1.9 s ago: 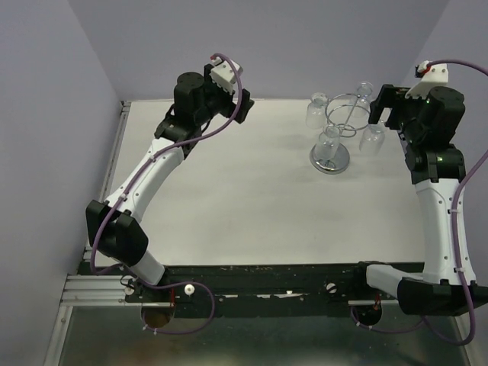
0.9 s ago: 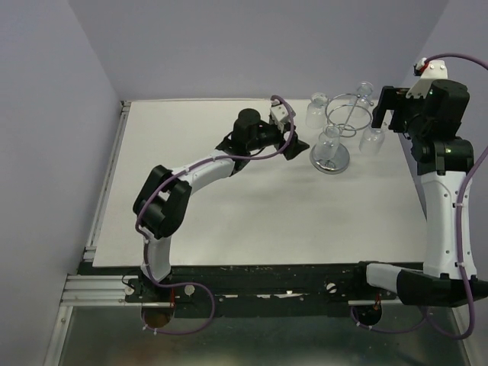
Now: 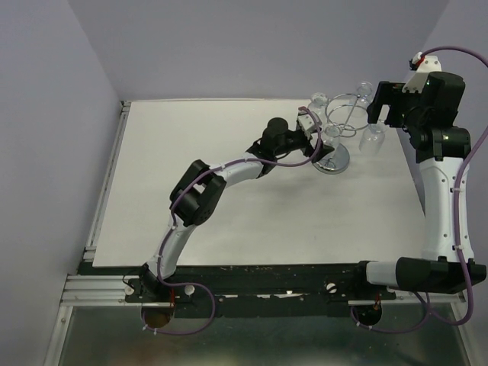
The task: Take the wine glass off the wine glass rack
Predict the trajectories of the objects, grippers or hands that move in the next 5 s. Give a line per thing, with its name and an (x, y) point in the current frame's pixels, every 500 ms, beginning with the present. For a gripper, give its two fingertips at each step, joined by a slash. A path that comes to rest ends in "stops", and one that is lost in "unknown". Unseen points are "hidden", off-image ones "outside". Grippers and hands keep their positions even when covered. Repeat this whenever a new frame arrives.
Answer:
clear wine glass: (328, 143) (329, 142) (329, 141) (329, 141) (328, 141) (316, 145) (276, 132) (248, 129) (237, 140) (230, 145) (227, 144)
robot's left gripper: (321, 129)/(333, 148) (326, 129)/(336, 146) (326, 131)/(335, 147) (326, 135)/(335, 151) (325, 137)/(334, 153) (318, 143)/(328, 159) (272, 115)/(284, 123) (241, 131)/(246, 122) (240, 148)/(241, 132) (235, 153)/(235, 135) (234, 153)/(234, 136)
robot's right gripper: (370, 108)/(401, 109) (370, 108)/(401, 109) (370, 108)/(401, 109) (370, 109)/(401, 110) (370, 110)/(402, 111) (369, 110)/(400, 110) (332, 129)/(355, 110) (266, 153)/(279, 131) (246, 149)/(257, 131) (239, 146)/(248, 130) (236, 148)/(243, 132)

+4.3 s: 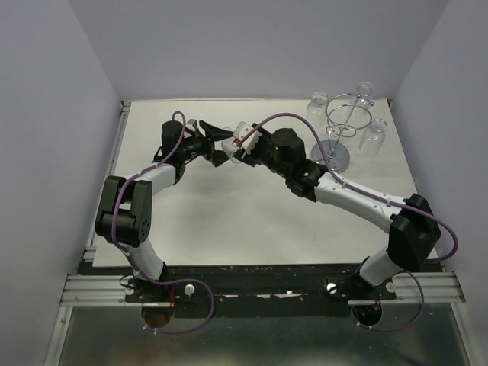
clear wine glass: (231, 145) (228, 144) (225, 144) (229, 147) (244, 151) (247, 155) stops
robot's left gripper: (237, 151)/(237, 134) (234, 153)/(234, 136) (231, 154)/(231, 136) (200, 158)/(198, 135) (191, 161)/(189, 139) (190, 162)/(189, 139) (190, 163)/(189, 140) (190, 162)/(188, 140) (185, 152)/(185, 130) (179, 117)/(186, 100) (207, 80)/(226, 86)
robot's right gripper: (239, 146)/(249, 130) (239, 149)/(247, 133) (236, 141)/(236, 141) (229, 132)/(229, 132) (250, 144)/(250, 144) (251, 146)/(251, 146) (250, 149)/(251, 145) (246, 147)/(250, 138) (245, 138)/(257, 120) (292, 109)/(315, 91) (378, 113)/(409, 108)

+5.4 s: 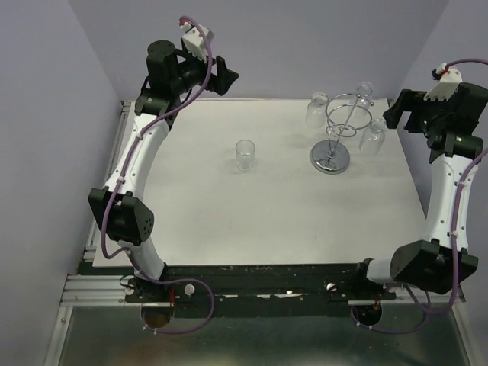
clear wine glass: (373, 137) (373, 137) (373, 137) (373, 137) (373, 137) (373, 136) (374, 136) (378, 136) (382, 137) (384, 141) (375, 149)
robot's left gripper: (216, 60)/(237, 74) (238, 70)/(257, 89) (245, 79)/(262, 97) (251, 78)/(268, 98) (255, 75)/(272, 96) (257, 76)/(273, 97) (258, 77)/(275, 98) (257, 87)/(273, 107) (255, 89)/(272, 109) (256, 92)/(272, 112) (254, 104)/(270, 129)
robot's right gripper: (386, 113)/(415, 115) (389, 122)/(411, 115) (389, 144)/(406, 127) (377, 150)/(390, 132) (369, 148)/(381, 130) (362, 147)/(372, 128) (363, 145)/(372, 129) (368, 145)/(379, 130) (372, 145)/(385, 131) (373, 149)/(389, 135) (366, 156)/(385, 140)

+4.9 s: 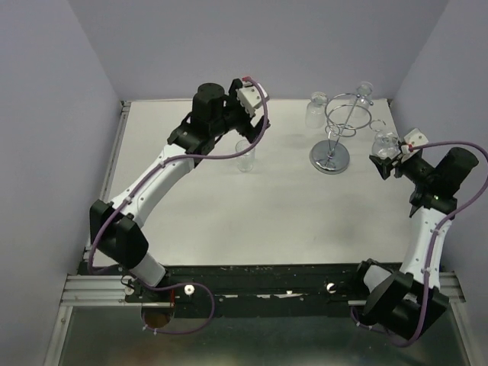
clear wine glass: (384, 149) (336, 150) (309, 132) (298, 117) (293, 115) (292, 115) (294, 113) (296, 120) (296, 125) (297, 138) (292, 163)
robot's left gripper: (254, 101)/(270, 124) (244, 132)/(258, 163) (247, 142)/(260, 164) (263, 120)/(277, 139) (268, 120)/(282, 135) (274, 119)/(282, 127) (278, 116)/(278, 116) (278, 115)/(279, 116) (280, 119)/(280, 119) (282, 134)/(282, 134) (278, 160)/(278, 160)
robot's right gripper: (371, 155)/(390, 139) (321, 152)/(334, 136) (297, 130)/(309, 129) (289, 107)/(299, 118) (285, 108)/(291, 119) (284, 107)/(290, 118) (284, 105)/(290, 115) (281, 111)/(290, 124) (285, 117)/(296, 126) (285, 131)/(297, 140) (279, 156)/(290, 170)

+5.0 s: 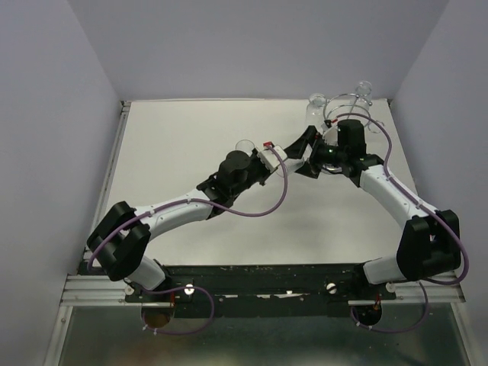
clear wine glass: (292, 162) (290, 166) (289, 164) (284, 164) (272, 182) (254, 195) (231, 187) (212, 166) (215, 153) (218, 152) (219, 153)
robot's left gripper: (278, 158)/(278, 158) (277, 166)/(277, 166) (278, 159)/(278, 159) (279, 156)/(279, 156) (266, 169)/(266, 169) (259, 194)/(259, 194) (226, 178)/(226, 178) (206, 154)/(206, 154) (209, 138)/(209, 138) (206, 137)/(216, 138) (195, 113)/(216, 121)
robot's right gripper: (279, 155)/(290, 169) (280, 159)/(291, 173) (282, 152)/(294, 166) (280, 150)/(290, 164) (279, 158)/(289, 173) (279, 160)/(291, 170) (282, 161)/(294, 161) (286, 157)/(300, 152) (294, 144)/(312, 137) (336, 105)/(362, 104) (363, 98)/(393, 101)

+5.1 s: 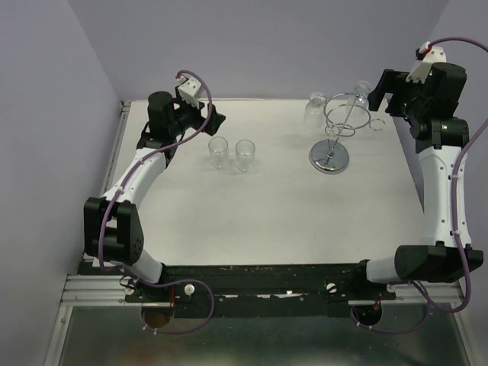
clear wine glass: (315, 111) (315, 111) (315, 111) (315, 111) (315, 111) (315, 110) (316, 110) (316, 110) (312, 104) (306, 103) (291, 89)
robot's left gripper: (205, 104)/(225, 116) (265, 102)/(276, 122) (298, 108)/(309, 126) (302, 104)/(314, 120) (308, 107)/(320, 124) (308, 105)/(319, 120) (311, 105)/(320, 119) (312, 106)/(321, 120) (305, 101)/(317, 113) (298, 99)/(311, 110) (285, 87)/(298, 99)
robot's right gripper: (369, 95)/(399, 99) (360, 94)/(388, 90) (346, 98)/(369, 89) (339, 104)/(361, 95) (338, 105)/(359, 96) (337, 106)/(358, 97) (337, 105)/(358, 98) (337, 105)/(358, 97) (337, 105)/(357, 98) (337, 102)/(358, 96) (340, 95)/(362, 87)

